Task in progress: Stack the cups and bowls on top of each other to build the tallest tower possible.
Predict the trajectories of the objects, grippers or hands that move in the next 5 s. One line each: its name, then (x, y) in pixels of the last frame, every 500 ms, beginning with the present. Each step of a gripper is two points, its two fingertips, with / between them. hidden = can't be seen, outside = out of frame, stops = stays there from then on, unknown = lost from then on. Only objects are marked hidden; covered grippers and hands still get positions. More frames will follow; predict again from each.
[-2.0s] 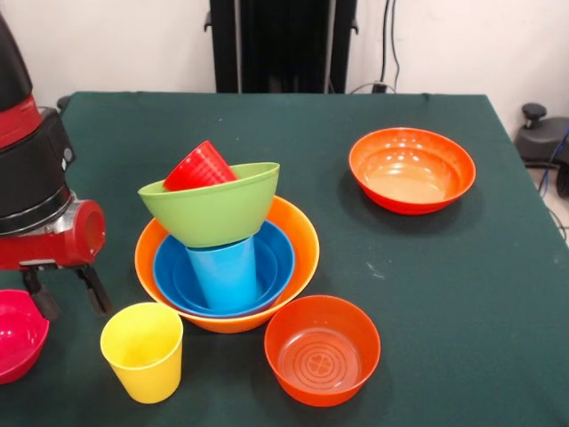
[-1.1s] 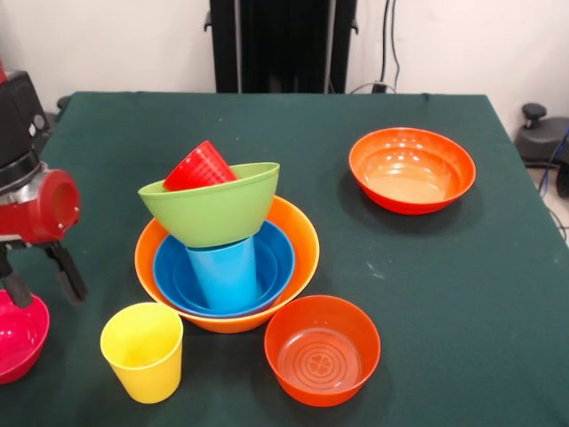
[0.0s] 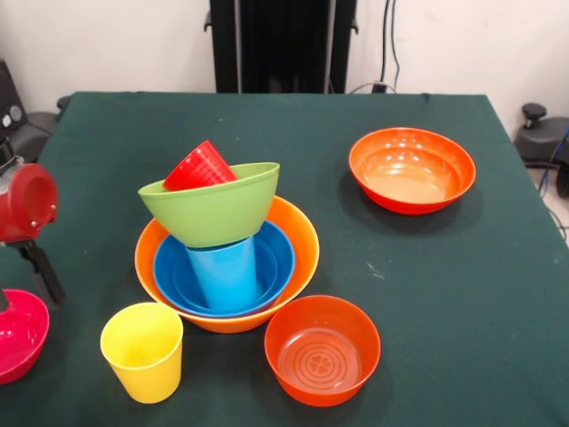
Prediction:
yellow cup: (143, 352) (143, 352) (143, 352) (143, 352) (143, 352) (143, 352) (143, 352) (143, 352) (156, 351) (151, 351) (142, 336)
gripper: (53, 308)/(12, 311) (120, 315)/(76, 320) (148, 317)/(103, 323) (135, 316)/(91, 320) (125, 314)/(83, 317) (127, 321)/(86, 324) (137, 337)/(98, 339) (150, 346)/(113, 347) (145, 347)/(127, 347) (128, 351)/(128, 351) (121, 343)/(121, 343)

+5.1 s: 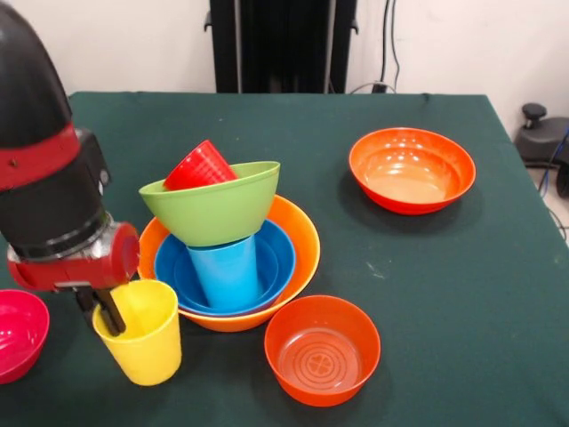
yellow cup: (140, 332) (111, 285) (102, 223) (146, 154) (193, 110) (226, 95) (234, 96) (234, 99) (228, 102) (225, 115) (232, 126)
gripper: (117, 338)/(117, 338) (81, 293)/(81, 293) (63, 228)/(63, 228) (108, 162)/(108, 162) (157, 117)/(157, 117) (192, 104)/(192, 104) (202, 105)/(202, 105) (203, 108)/(203, 108) (198, 110)/(198, 110) (196, 125)/(196, 125) (204, 137)/(204, 137)

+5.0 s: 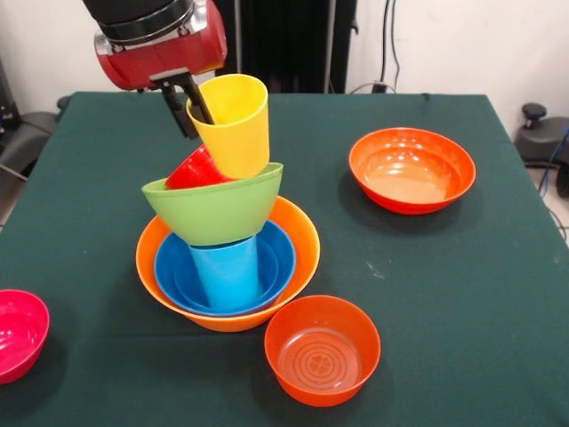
yellow cup: (231, 125) (234, 133) (236, 142) (252, 169) (263, 171) stops
green bowl: (215, 204) (217, 204) (217, 204) (221, 205) (228, 206) stops
gripper: (204, 137)/(204, 137) (207, 143)/(207, 143) (205, 143)/(204, 143) (222, 139)/(184, 148) (220, 140)/(182, 148) (213, 142)/(175, 150) (171, 169)/(130, 176) (130, 217)/(88, 223) (120, 254)/(80, 258) (98, 238)/(60, 241) (44, 208)/(10, 209)

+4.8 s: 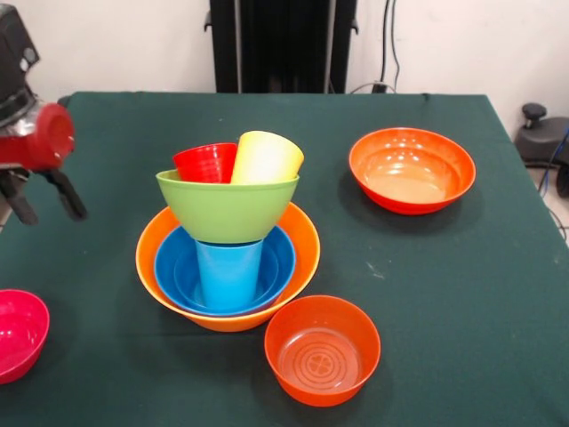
gripper: (77, 223)/(42, 225) (33, 206)/outside (32, 210)/outside (42, 222)/(8, 222) (43, 244)/(9, 243) (37, 264)/(3, 263) (27, 284)/outside (16, 294)/outside (21, 296)/outside (46, 304)/(13, 302) (80, 318)/(46, 316)

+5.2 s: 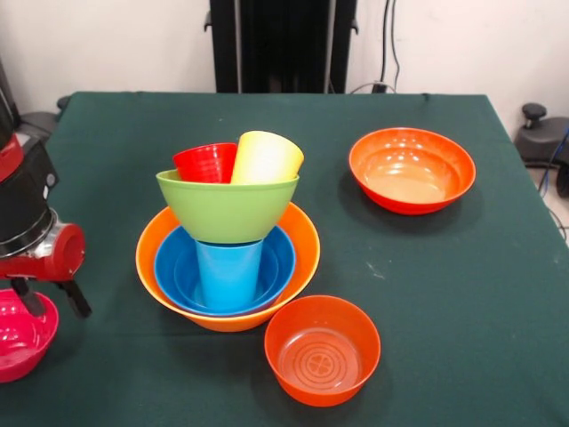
pink bowl: (12, 334) (18, 335) (7, 334) (2, 322) (1, 318) (4, 267) (3, 197) (3, 136) (3, 87) (21, 72) (87, 85)
gripper: (82, 319)/(49, 317) (76, 324)/(43, 322) (62, 330)/(39, 328) (25, 326)/(21, 325) (13, 319)/(13, 319) (39, 261)/(39, 261) (34, 185)/(34, 185) (26, 121)/(26, 121) (27, 58)/(27, 58) (54, 41)/(54, 41) (118, 48)/(118, 48)

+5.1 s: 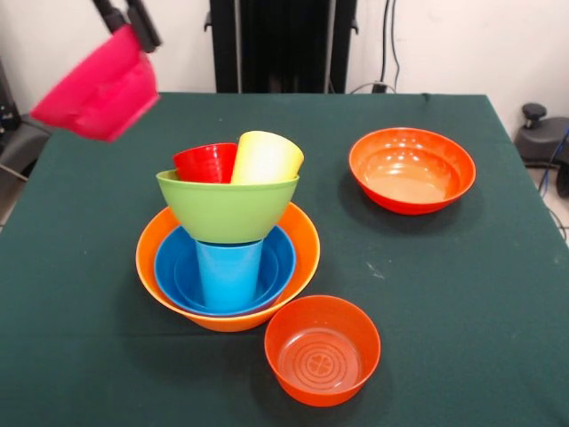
pink bowl: (100, 88) (159, 106) (188, 111) (181, 125) (190, 148) (197, 160) (200, 145) (208, 119) (218, 109) (231, 111) (230, 120)
gripper: (135, 51)/(135, 51) (206, 69)/(206, 69) (237, 75)/(237, 75) (232, 90)/(232, 90) (240, 122)/(240, 122) (251, 131)/(251, 131) (248, 118)/(248, 118) (260, 85)/(260, 85) (268, 74)/(268, 74) (281, 80)/(281, 80) (281, 91)/(281, 91)

